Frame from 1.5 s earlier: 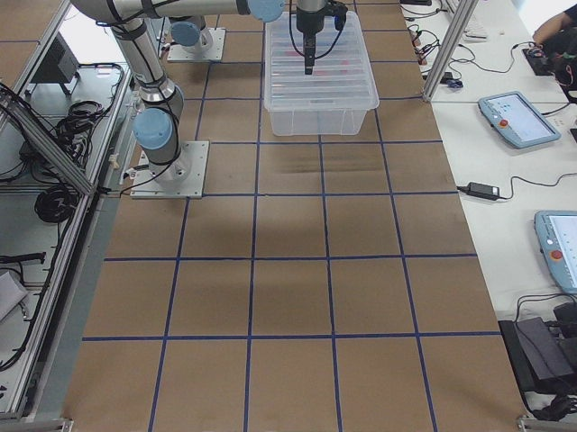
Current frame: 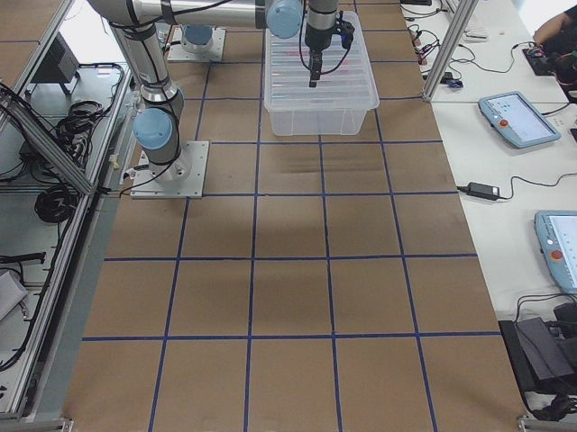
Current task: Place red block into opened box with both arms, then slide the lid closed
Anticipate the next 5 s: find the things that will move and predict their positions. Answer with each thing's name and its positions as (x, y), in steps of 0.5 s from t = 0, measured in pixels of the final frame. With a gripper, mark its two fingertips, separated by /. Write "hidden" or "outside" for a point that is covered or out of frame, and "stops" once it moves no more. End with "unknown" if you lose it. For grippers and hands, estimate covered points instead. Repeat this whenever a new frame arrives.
clear plastic lid: (319, 60) (319, 60) (319, 60) (319, 61) (319, 62) (320, 69) (320, 76) (321, 83) (321, 89) stops
red block: hidden hidden hidden hidden hidden hidden hidden hidden (316, 6) (315, 20) hidden
robot's left gripper: outside outside (309, 7)/(305, 13) (310, 15)/(305, 23) (308, 22)/(303, 29) (308, 27)/(305, 31) (313, 14)/(311, 17) outside (312, 4)/(312, 8) (311, 21)/(311, 25) (311, 36)/(312, 40)
robot's right gripper: (312, 69)/(313, 87) (331, 89)/(333, 106) (338, 99)/(338, 117) (337, 104)/(337, 122) (336, 106)/(337, 124) (338, 114)/(339, 132) (341, 124)/(341, 144) (342, 132)/(344, 152) (343, 140)/(345, 161) (342, 143)/(345, 165) (341, 145)/(345, 167)

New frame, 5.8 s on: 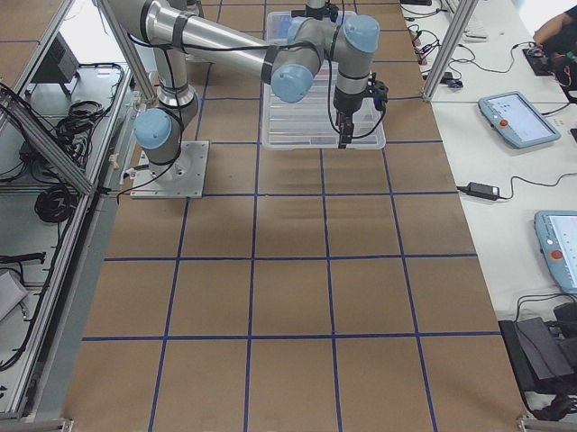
clear plastic lid: (321, 94) (321, 94) (321, 94) (321, 94) (321, 94) (321, 94) (321, 94) (321, 92) (321, 90) (321, 84) (320, 77)
robot's left gripper: (310, 45)/(310, 49) (310, 49)/(311, 53) (317, 30)/(318, 41) (322, 5)/(324, 16) outside stops
robot's right gripper: (340, 128)/(343, 149) (332, 117)/(334, 138) (331, 119)/(333, 140) (330, 119)/(332, 140) (331, 129)/(332, 151) (334, 148)/(334, 170) (331, 153)/(331, 176) (331, 155)/(331, 178) (332, 153)/(331, 175) (333, 144)/(332, 166) (333, 134)/(331, 154)

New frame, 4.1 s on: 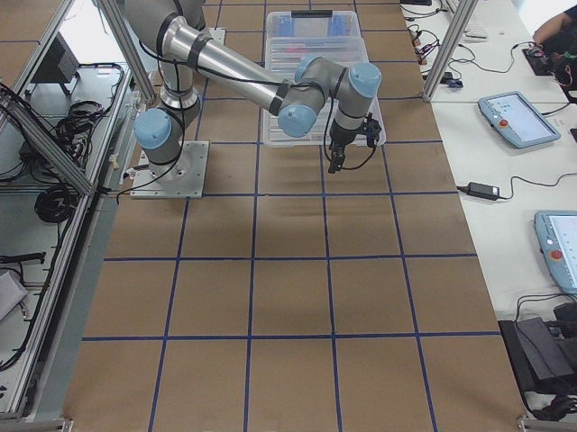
clear plastic lid: (321, 90) (321, 82) (320, 75) (320, 69) (319, 64) stops
robot's right gripper: (332, 150)/(332, 172) (333, 142)/(332, 163) (333, 131)/(331, 150) (333, 122)/(330, 140) (333, 117)/(329, 134) (332, 115)/(329, 133) (332, 113)/(329, 131) (333, 101)/(331, 119) (320, 76)/(316, 96) (310, 68)/(306, 86) (310, 67)/(306, 85)

